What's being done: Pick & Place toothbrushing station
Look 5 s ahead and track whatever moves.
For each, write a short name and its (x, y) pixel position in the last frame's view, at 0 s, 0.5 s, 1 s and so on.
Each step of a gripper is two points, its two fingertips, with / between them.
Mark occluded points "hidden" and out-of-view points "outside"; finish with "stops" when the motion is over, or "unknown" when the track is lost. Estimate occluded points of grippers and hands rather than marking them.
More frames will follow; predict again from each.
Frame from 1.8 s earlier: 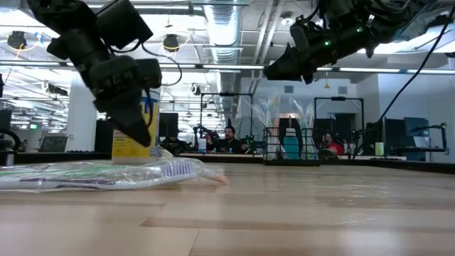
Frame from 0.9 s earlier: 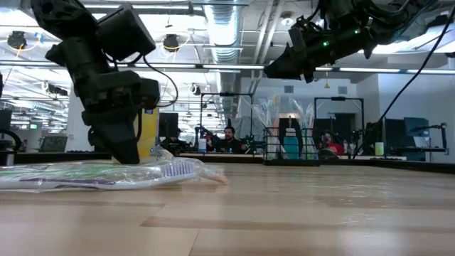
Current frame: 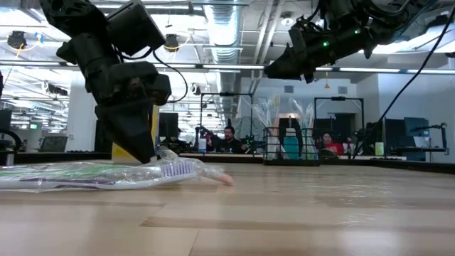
blue toothbrush in clear wrapper: (124, 161) (124, 161) (126, 161) (130, 161) (129, 158) (129, 148) (144, 117) (161, 85) (184, 142) (193, 164) (193, 164)
orange toothbrush in clear wrapper: (197, 171) (197, 171) (199, 171) (204, 171) (208, 170) (217, 167) (220, 177) stops
robot's left gripper: (147, 163)/(151, 158) (147, 163)/(151, 159) (142, 174)/(147, 170) (147, 175)/(150, 172) (148, 157)/(148, 157) (144, 142)/(144, 142) (150, 109)/(150, 109) (167, 74)/(167, 74) (187, 54)/(187, 54) (188, 117)/(190, 115) (195, 141)/(198, 139)
robot's right gripper: (265, 72)/(268, 75) (265, 72)/(268, 75) (265, 72)/(268, 75) (265, 72)/(268, 76) (266, 73)/(269, 77) (266, 74)/(269, 77) (266, 74)/(269, 78) (263, 68)/(265, 72) (261, 60)/(262, 64) stops

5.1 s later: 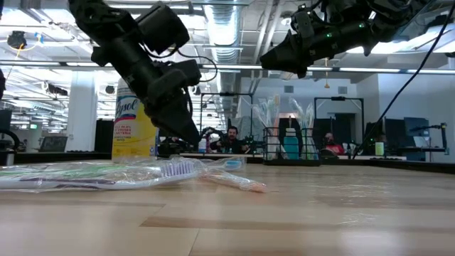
blue toothbrush in clear wrapper: (193, 164) (193, 164) (195, 149) (197, 133) (199, 118) (216, 87) (225, 67) (232, 58) (240, 56) (247, 54) (251, 61)
robot's left gripper: (196, 144)/(199, 142) (195, 158)/(198, 157) (195, 167)/(197, 167) (198, 163)/(198, 163) (209, 113)/(209, 113) (224, 79)/(224, 79) (231, 58)/(231, 58) (239, 40)/(239, 40) (252, 39)/(252, 39) (253, 40)/(253, 40) (248, 41)/(248, 41)
robot's right gripper: (261, 60)/(262, 65) (261, 60)/(262, 65) (261, 60)/(262, 65) (261, 60)/(262, 65) (261, 61)/(262, 66) (261, 61)/(262, 66) (260, 56)/(261, 61) (257, 30)/(257, 36) (257, 27)/(257, 33) (257, 30)/(257, 31) (258, 38)/(258, 38)

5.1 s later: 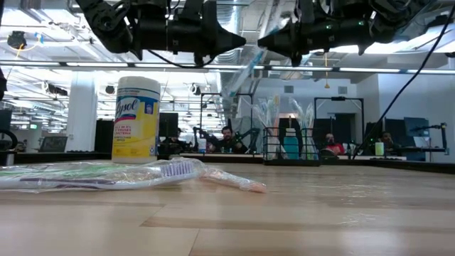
blue toothbrush in clear wrapper: (252, 63) (259, 71) (271, 80) (294, 86) (311, 91) (317, 98) (316, 108) (310, 121) (308, 128) stops
robot's left gripper: (246, 40)/(246, 40) (233, 49)/(233, 49) (232, 52)/(232, 52) stops
robot's right gripper: (259, 42)/(259, 42) (264, 52)/(265, 52) (272, 66)/(272, 66) (294, 71)/(294, 71) (310, 77)/(310, 77) (318, 79)/(319, 79) (313, 95)/(314, 95) (308, 106)/(309, 106) (304, 114)/(306, 114) (304, 111)/(307, 111) (308, 102)/(310, 102)

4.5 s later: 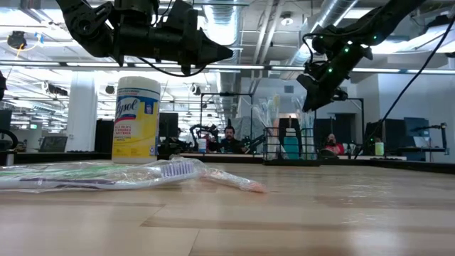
orange toothbrush in clear wrapper: (220, 177) (220, 177) (220, 177) (220, 177) (220, 177) (220, 177) (220, 177) (220, 177) (226, 176) (238, 174) (240, 172)
robot's left gripper: (233, 53)/(233, 53) (233, 53)/(233, 53) (232, 55)/(232, 55) (232, 56)/(232, 56) (232, 65)/(232, 65) (209, 105)/(207, 103) (201, 121)/(190, 118) (195, 149)/(183, 147) (189, 171)/(176, 172) (187, 173)/(179, 174) (184, 173)/(181, 174)
robot's right gripper: (304, 111)/(307, 111) (308, 102)/(310, 102) (304, 107)/(310, 109) (305, 97)/(314, 100) (300, 79)/(307, 83) (293, 69)/(295, 75) (292, 63)/(294, 71) stops

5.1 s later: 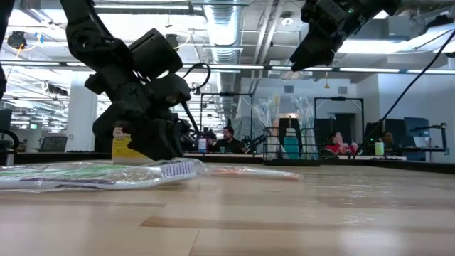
orange toothbrush in clear wrapper: (240, 171) (252, 134) (264, 97) (266, 87) (265, 84) (266, 85) (269, 92) (272, 98) (274, 100) (279, 84) (285, 88)
robot's left gripper: (184, 171)/(180, 172) (203, 121)/(201, 121) (221, 100)/(220, 99) (221, 101)/(221, 99) (226, 91)/(227, 89) (225, 93)/(226, 90) (227, 90)/(229, 86) (226, 66)/(226, 61) (221, 66)/(221, 62) stops
robot's right gripper: (292, 61)/(293, 69) (289, 51)/(287, 60) (268, 66)/(267, 71) (256, 83)/(255, 81) (246, 96)/(245, 90) (244, 94)/(243, 92) (247, 96)/(247, 96) (250, 100)/(250, 100) (255, 99)/(255, 99) (262, 72)/(262, 72) (273, 74)/(273, 74)

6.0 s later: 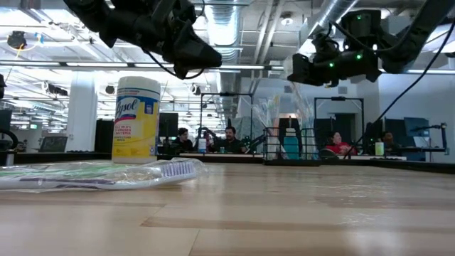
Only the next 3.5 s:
orange toothbrush in clear wrapper: (299, 96) (308, 98) (310, 107) (308, 113) (309, 118) (310, 123) (311, 127) (311, 129)
robot's right gripper: (290, 79)/(290, 79) (305, 78)/(305, 78) (304, 86)/(304, 86) (300, 93)/(300, 93) (299, 100)/(300, 100) (305, 104)/(306, 104) (308, 112)/(309, 112) (309, 113)/(310, 113)

